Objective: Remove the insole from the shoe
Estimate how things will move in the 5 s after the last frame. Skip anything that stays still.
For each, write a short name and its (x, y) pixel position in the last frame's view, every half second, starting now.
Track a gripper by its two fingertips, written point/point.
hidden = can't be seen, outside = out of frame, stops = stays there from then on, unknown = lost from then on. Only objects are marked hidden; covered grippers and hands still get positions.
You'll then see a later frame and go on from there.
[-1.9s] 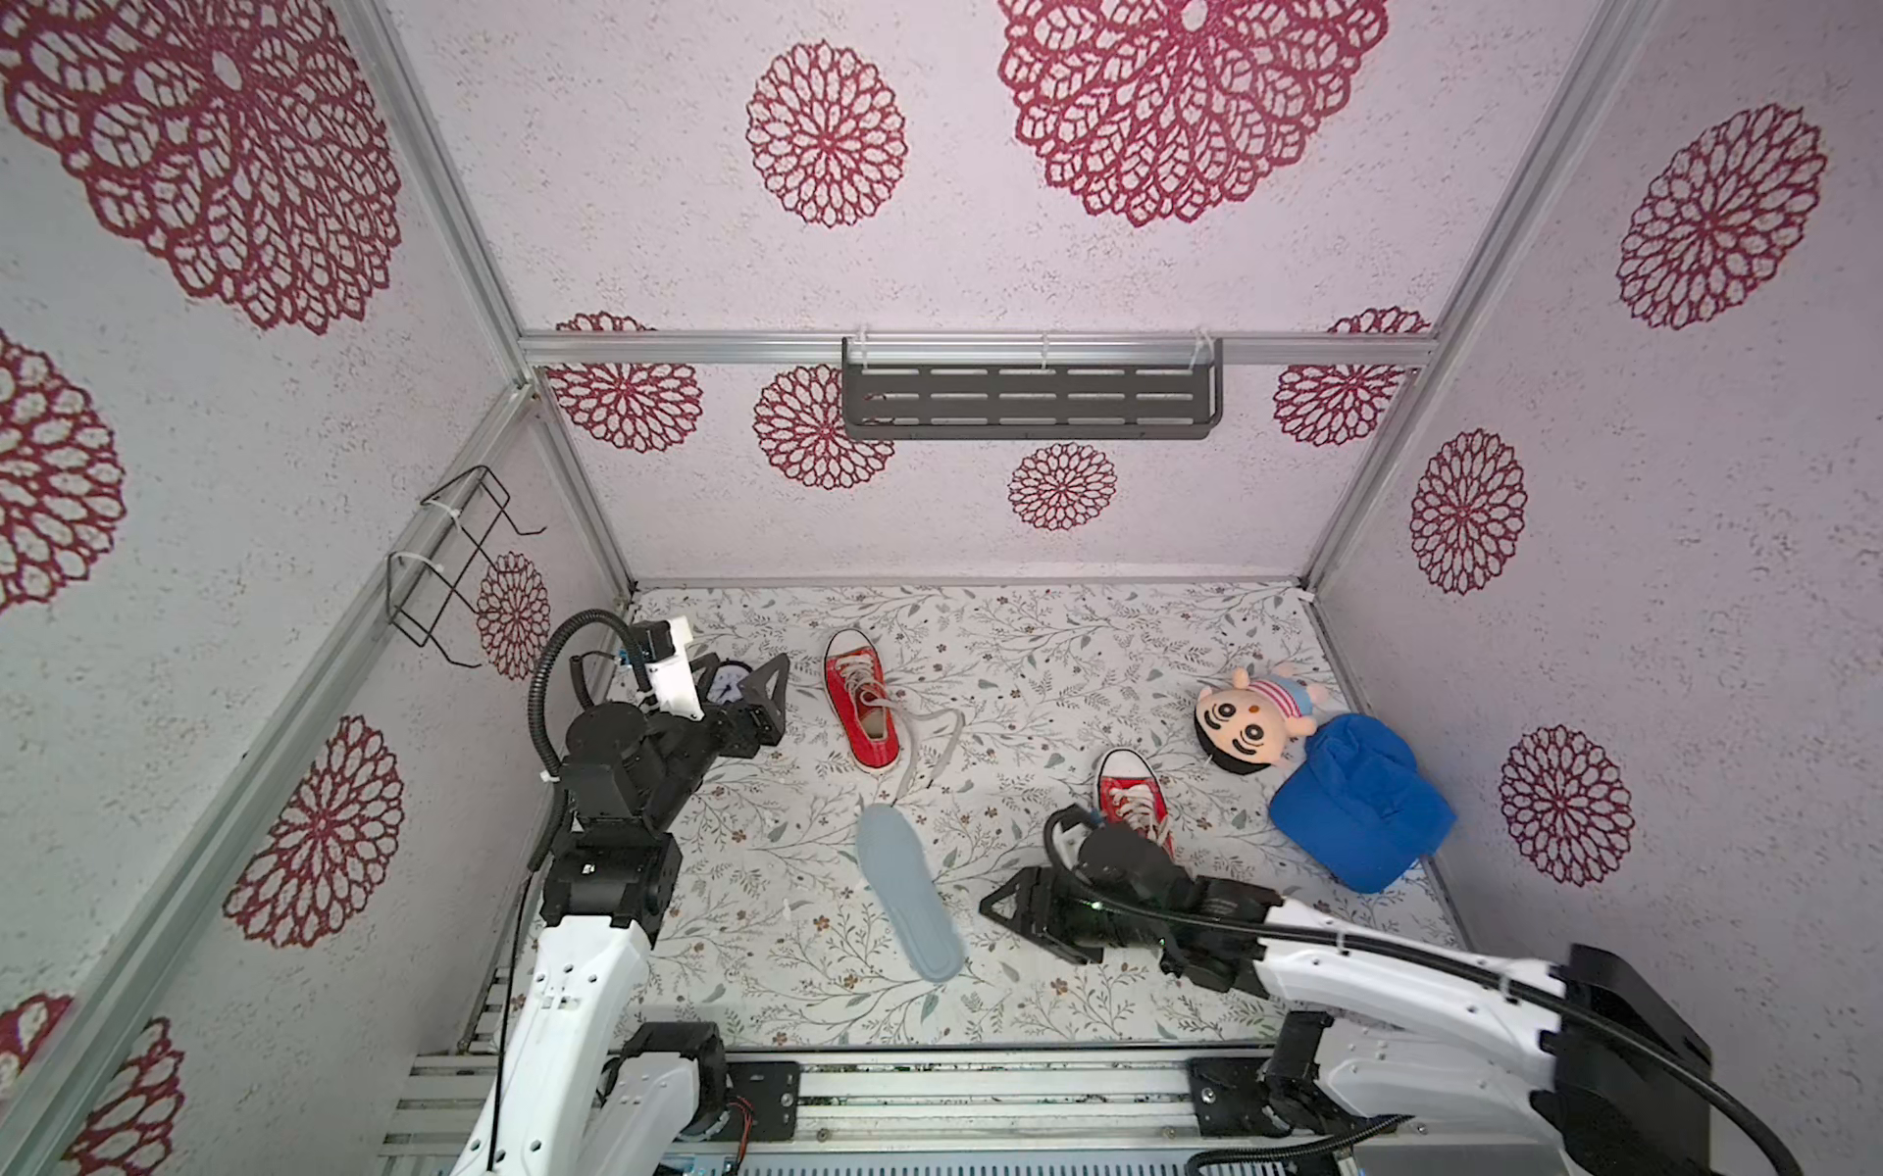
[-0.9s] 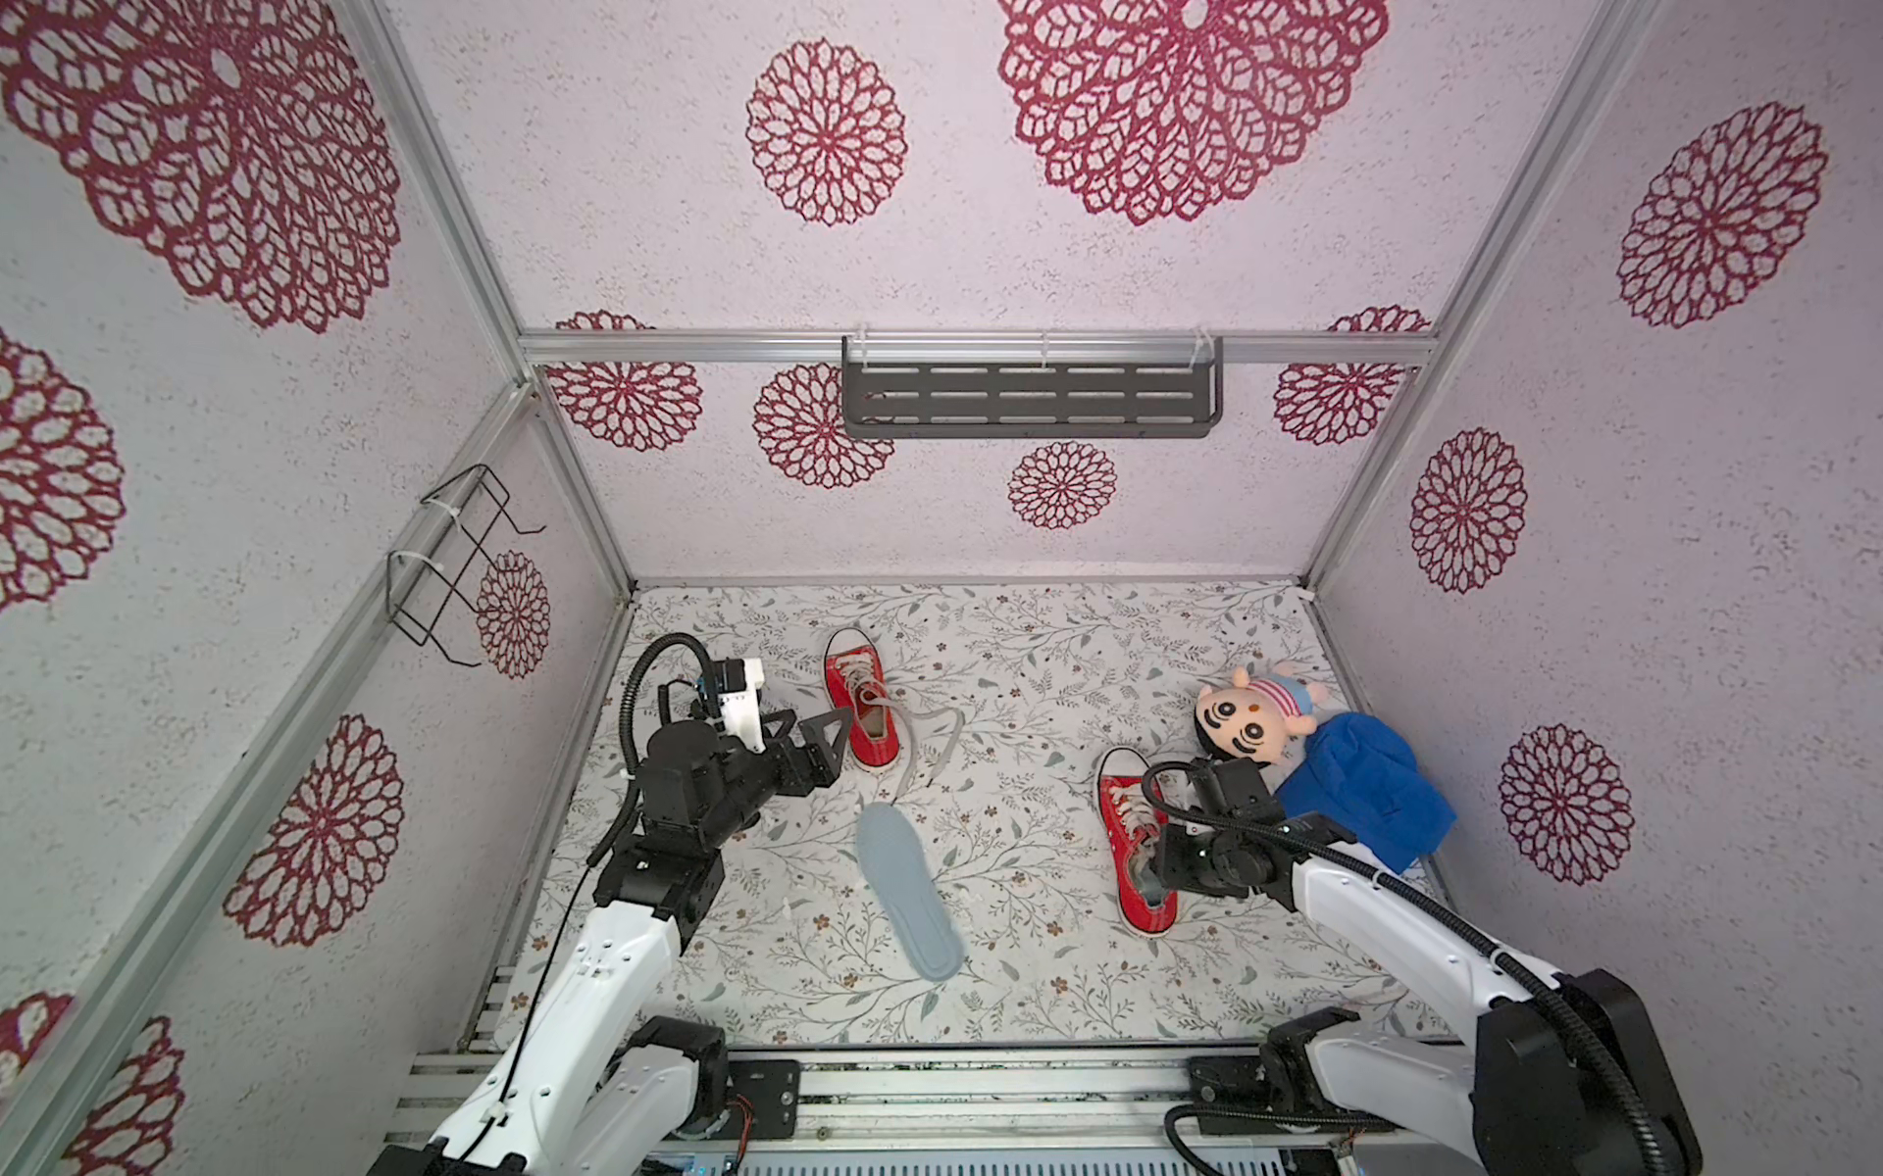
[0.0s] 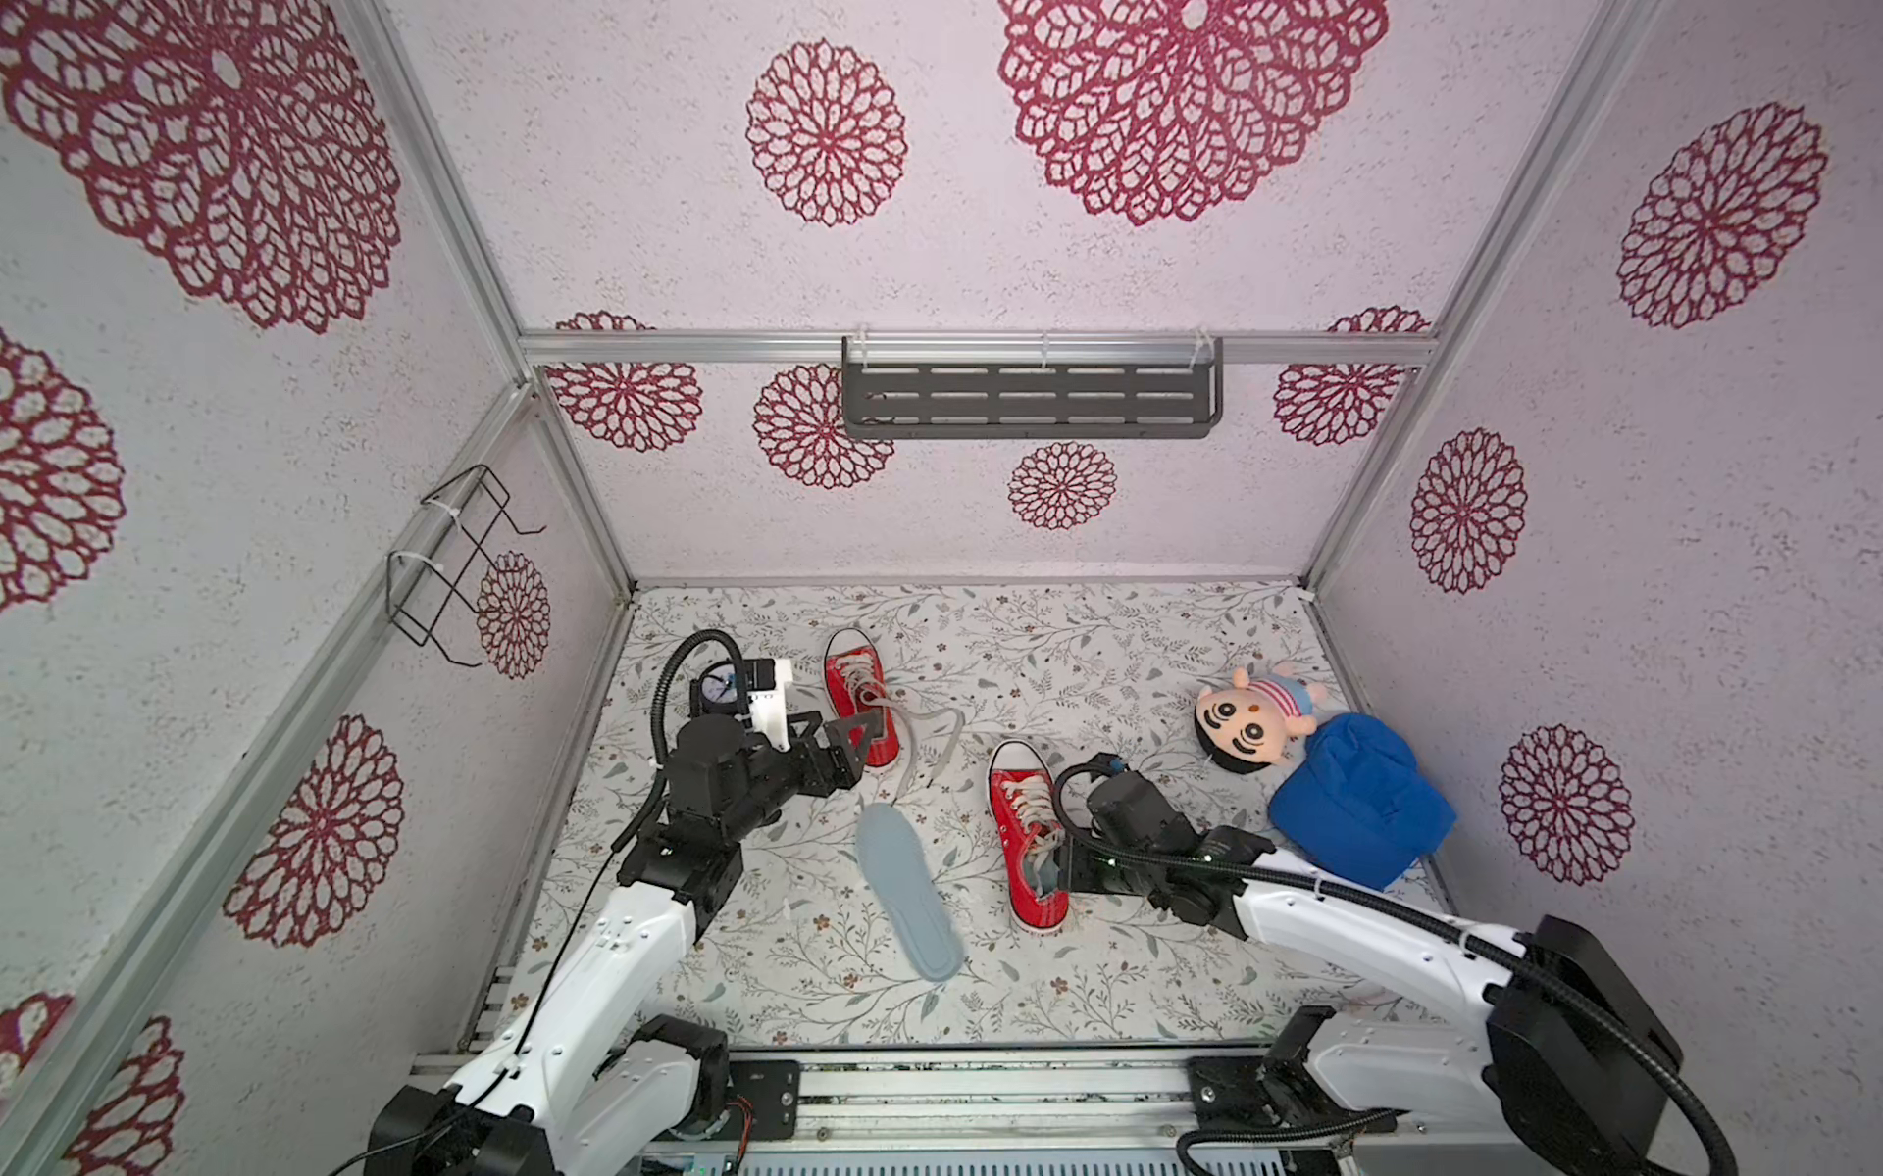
robot's left gripper: (821, 717)/(876, 719) (825, 729)/(880, 731) (907, 801)/(957, 817) (992, 831)/(1029, 845) (1021, 834)/(1042, 842) (1030, 843)/(1037, 846) (1030, 824)/(1033, 825) (1022, 820)/(1026, 821) (1007, 805)/(1035, 817) (978, 817)/(1015, 827) (1003, 815)/(1021, 816)
robot's right gripper: (1057, 856)/(1059, 856) (1033, 849)/(1063, 852) (1098, 773)/(1131, 781) (1080, 792)/(1109, 799) (1089, 794)/(1118, 801) (1090, 799)/(1119, 805) (1079, 805)/(1105, 811) (1019, 859)/(1042, 855) stops

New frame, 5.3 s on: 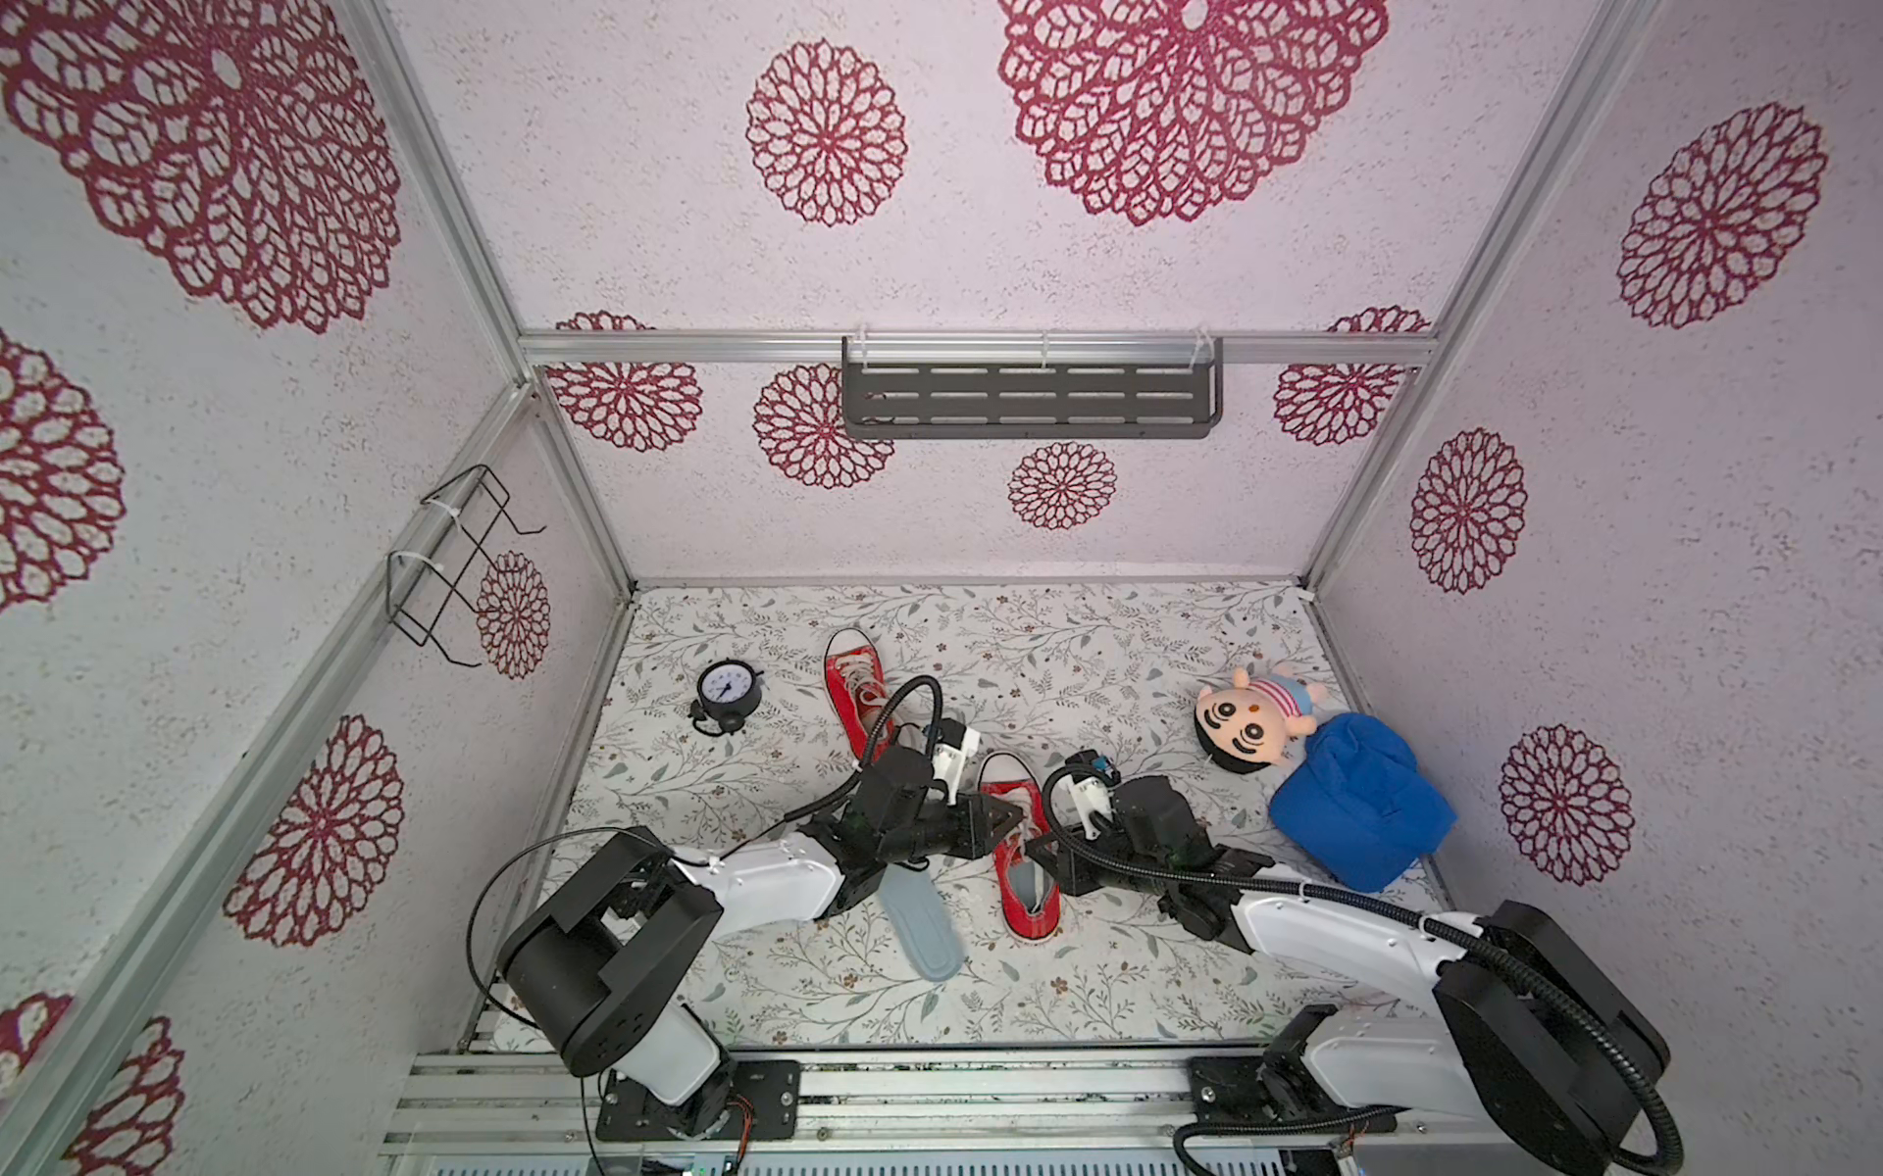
robot's left gripper: (1007, 812)/(1020, 813) (1011, 813)/(1013, 814) (987, 758)/(990, 759) (945, 709)/(947, 710) (926, 704)/(928, 704) (946, 729)/(948, 730) (939, 723)/(941, 723) (927, 737)/(946, 743) (918, 811)/(952, 824) (969, 832)/(1001, 845) (970, 830)/(1003, 843)
robot's right gripper: (1026, 848)/(1032, 847) (1026, 849)/(1033, 847) (1027, 859)/(1053, 852) (1031, 871)/(1056, 865) (1014, 859)/(1041, 851) (1022, 846)/(1061, 832) (1004, 853)/(1042, 838) (1021, 820)/(1058, 810) (1013, 792)/(1052, 782) (1014, 779)/(1053, 770) (1027, 785)/(1071, 775)

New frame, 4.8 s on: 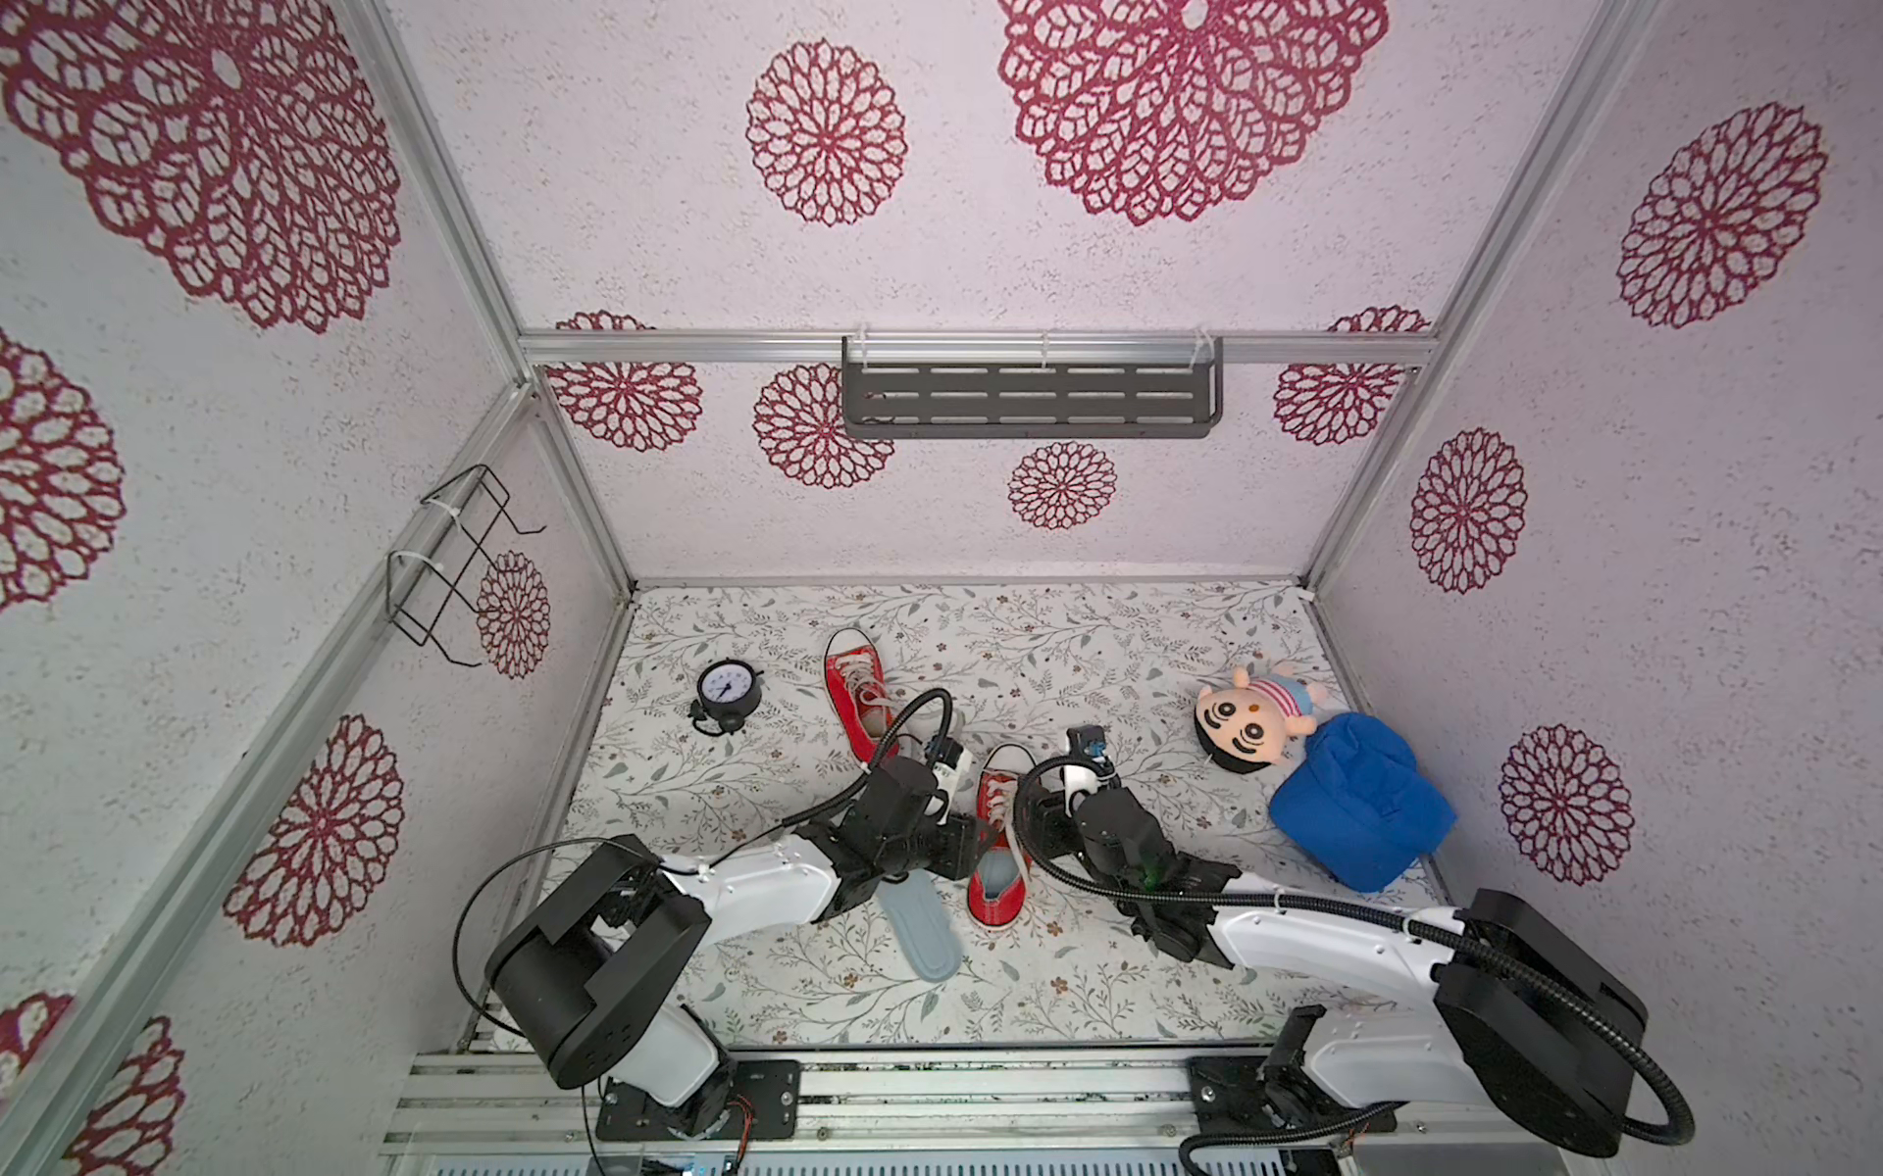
robot's right gripper: (1020, 782)/(1060, 773) (1018, 810)/(1056, 804) (998, 803)/(1032, 801) (1042, 822)/(1075, 821) (1007, 807)/(1042, 807) (1022, 826)/(1023, 826) (1051, 811)/(1060, 811) (1042, 810)/(1066, 814) (1020, 815)/(1040, 825) (1007, 797)/(1022, 807) (1017, 809)/(1034, 820)

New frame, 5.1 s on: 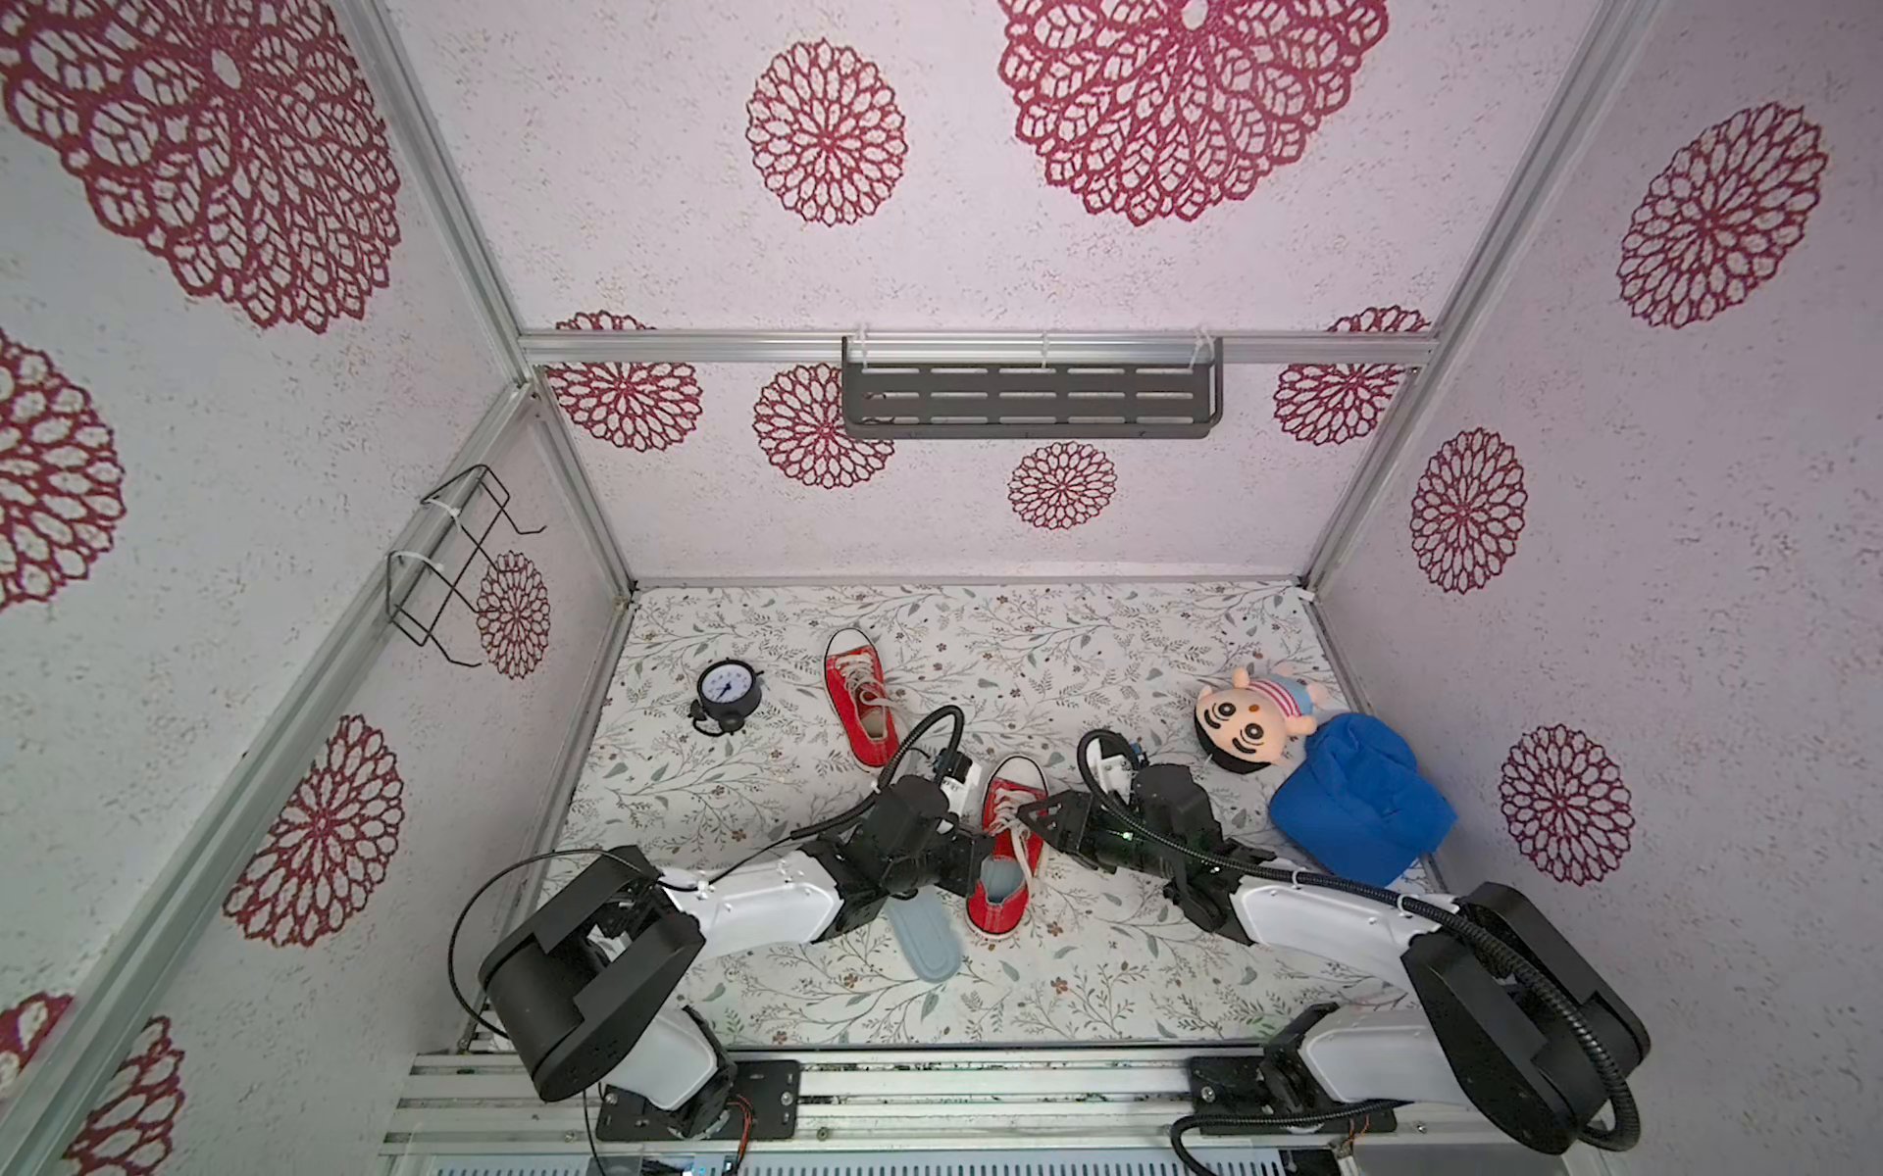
robot's right gripper: (1019, 812)/(1036, 823) (1010, 805)/(1024, 816) (997, 805)/(1009, 815) (1007, 810)/(1008, 811) (1027, 767)/(1028, 768) (1085, 811)/(1087, 811) (1107, 822)/(1112, 823) (1118, 786)/(1153, 789) (1022, 851)/(1058, 843) (1035, 853)/(1049, 851) (1063, 820)/(1074, 818)

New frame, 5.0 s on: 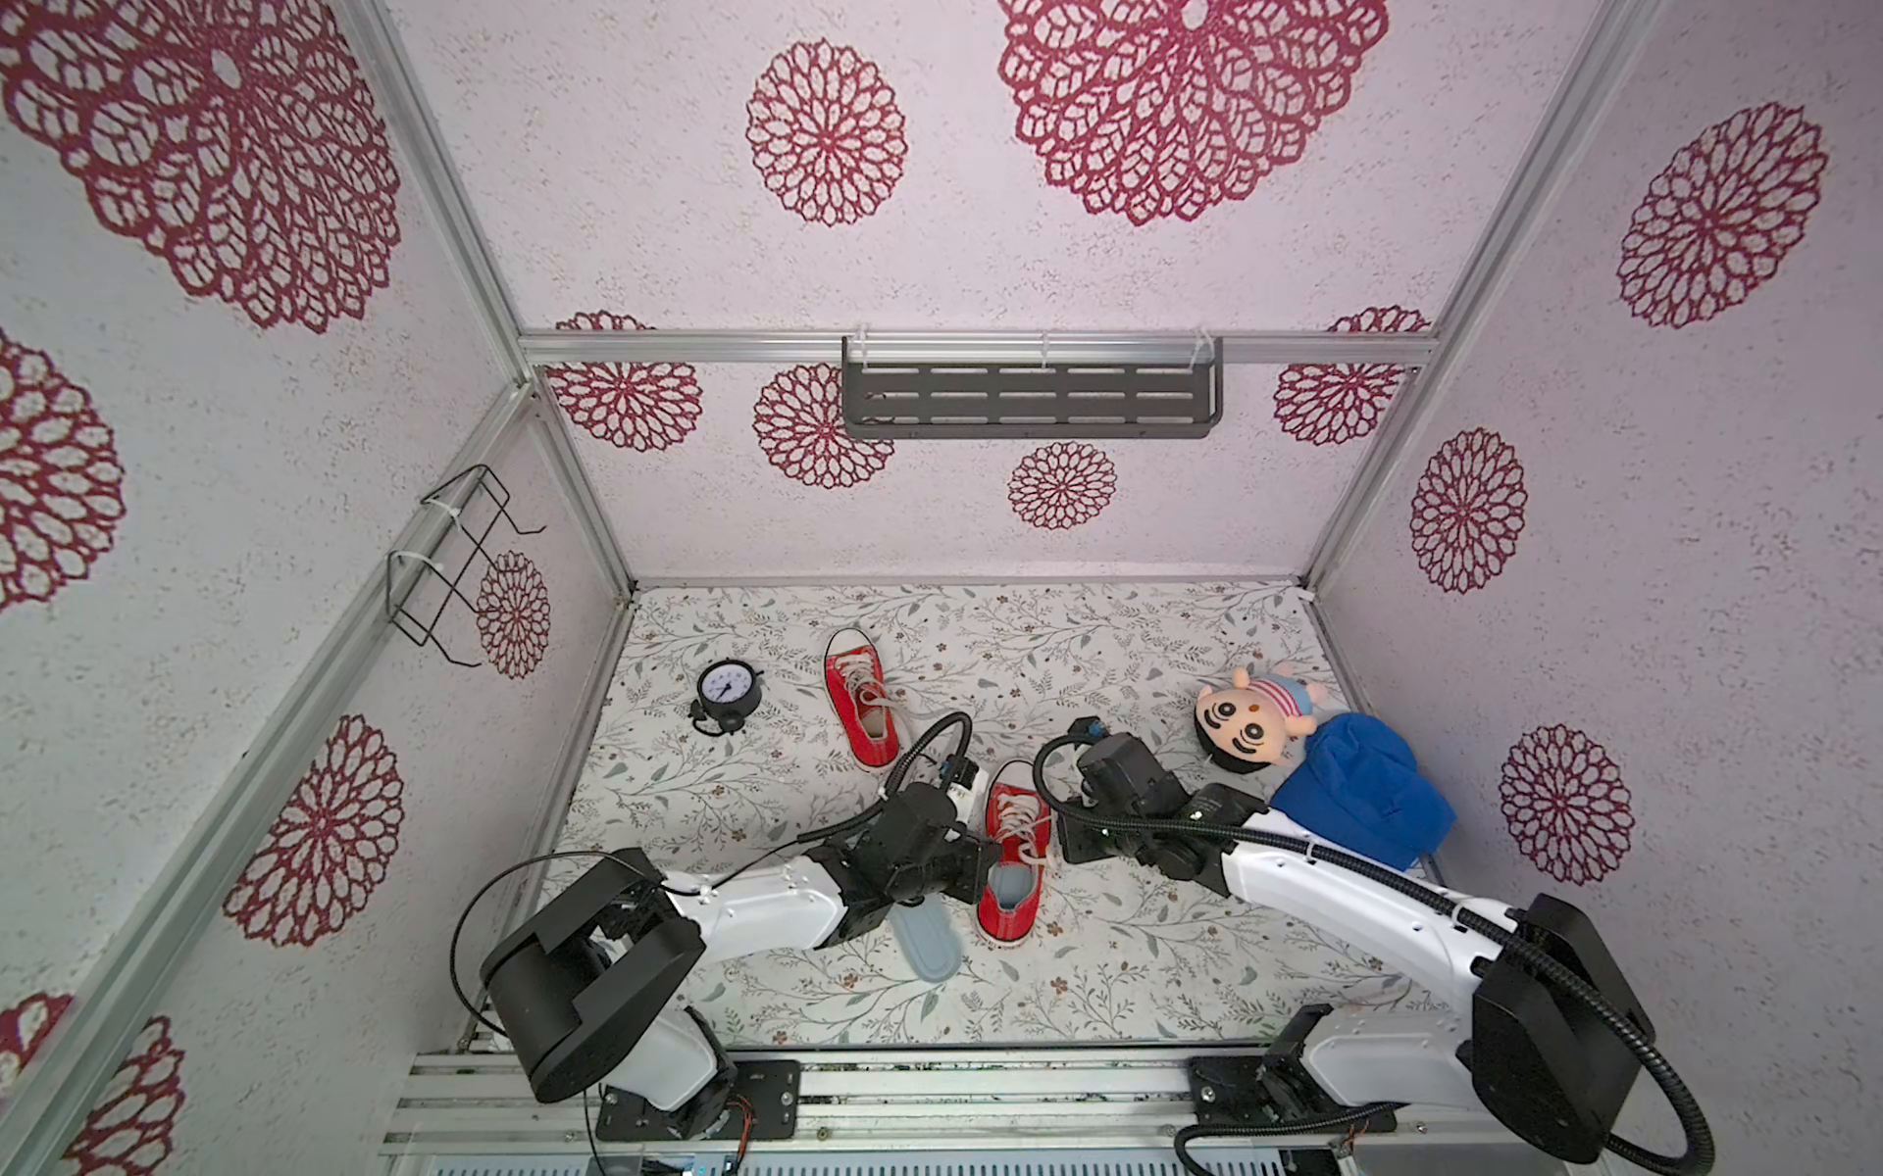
robot's left gripper: (997, 850)/(1000, 851) (996, 851)/(999, 851) (996, 851)/(999, 852) (996, 851)/(999, 851) (993, 849)/(997, 851) (998, 854)/(1001, 855) (999, 853)/(1002, 854) (992, 853)/(996, 854) (962, 843)/(1001, 852) (963, 760)/(1004, 756) (996, 769)/(1024, 763)
robot's right gripper: (1061, 823)/(1069, 821) (1109, 789)/(1143, 787) (1053, 873)/(1093, 864) (1038, 859)/(1076, 853) (1141, 824)/(1173, 826) (1104, 810)/(1143, 814) (1027, 873)/(1055, 873) (1076, 864)/(1079, 864) (1056, 862)/(1058, 862) stops

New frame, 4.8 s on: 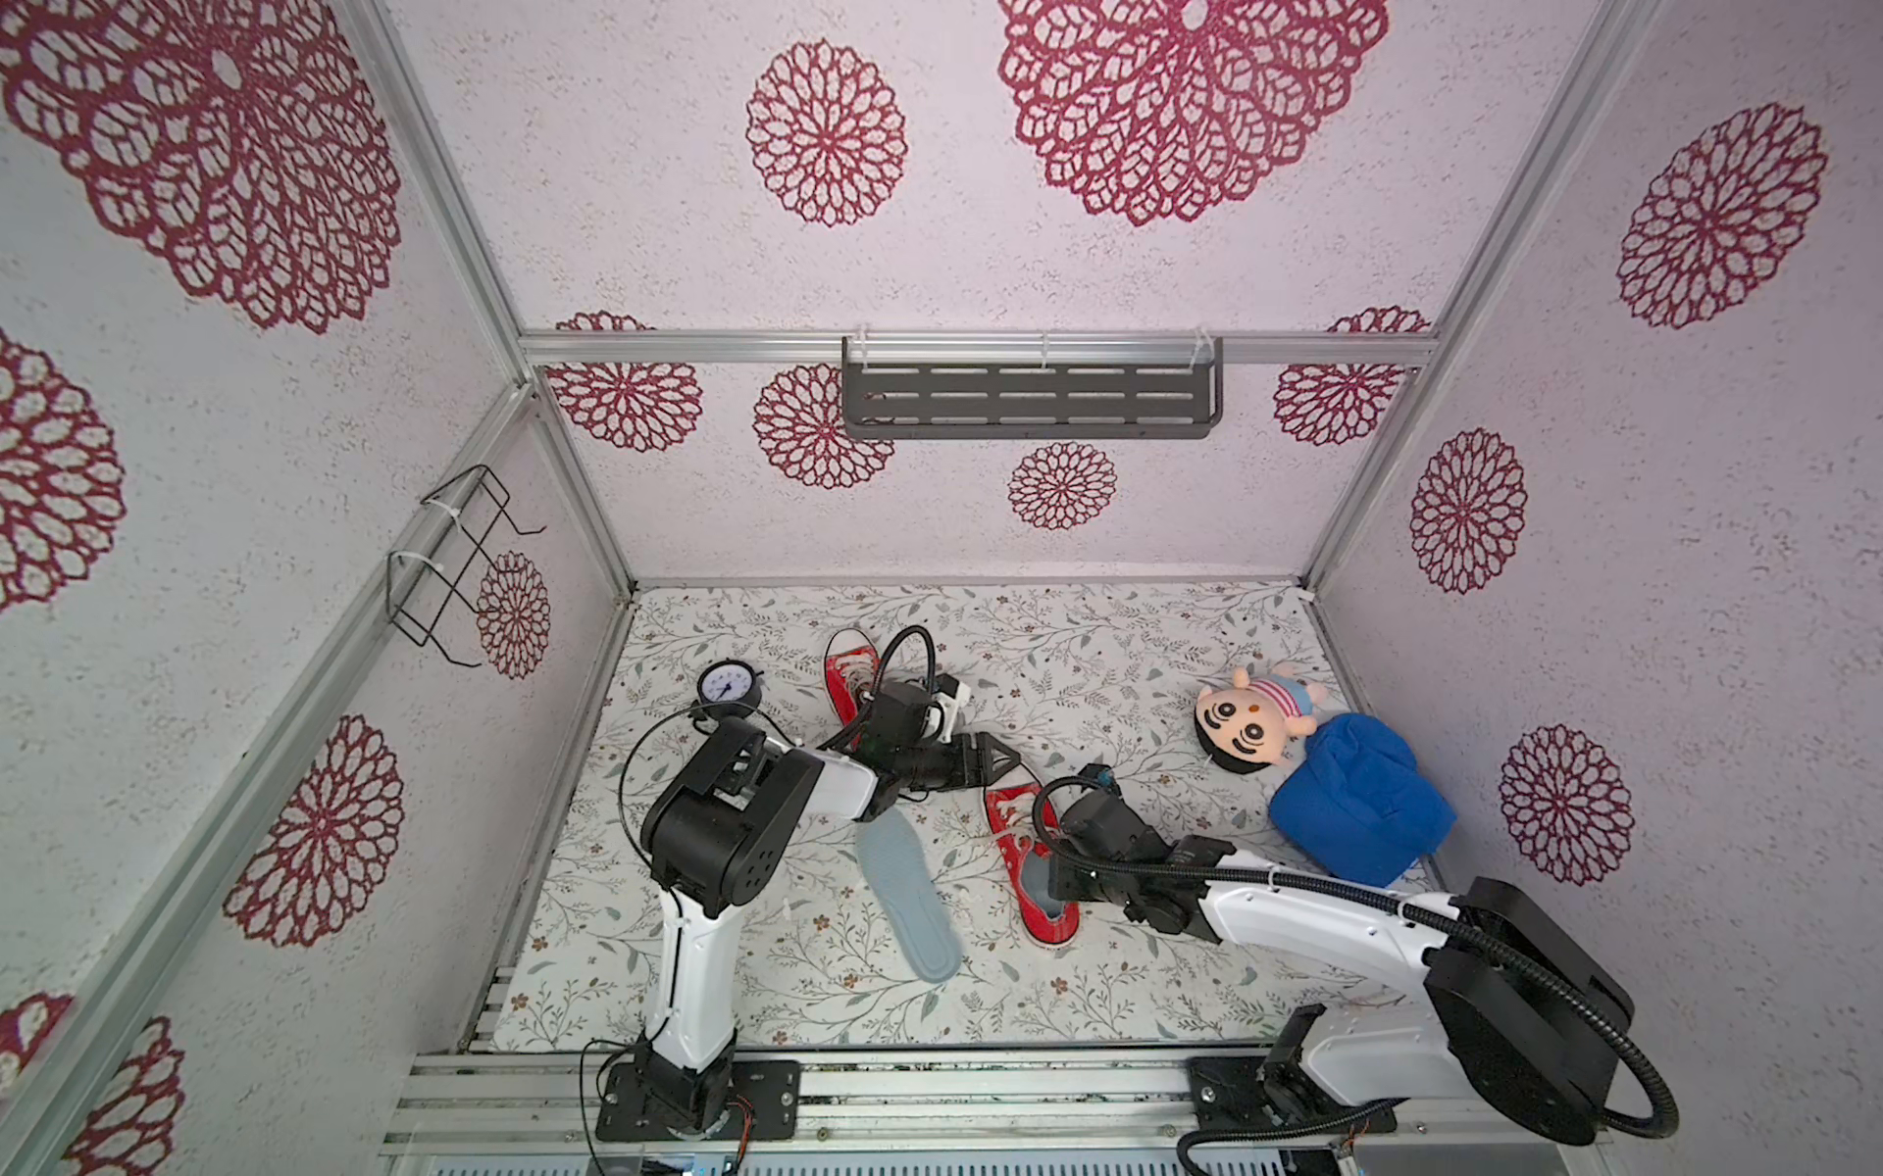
grey-blue insole: (1033, 853) (1055, 849) (1069, 844) (1062, 839) (1053, 836) stops
robot's right gripper: (1060, 861)/(1062, 862) (1064, 862)/(1067, 862) (1115, 833)/(1118, 833) (1098, 854)/(1123, 851) (1070, 880)/(1072, 880) (1069, 849)/(1077, 848) (1067, 849)/(1081, 847) (1074, 849)/(1091, 845) (1063, 848)/(1077, 844) stops

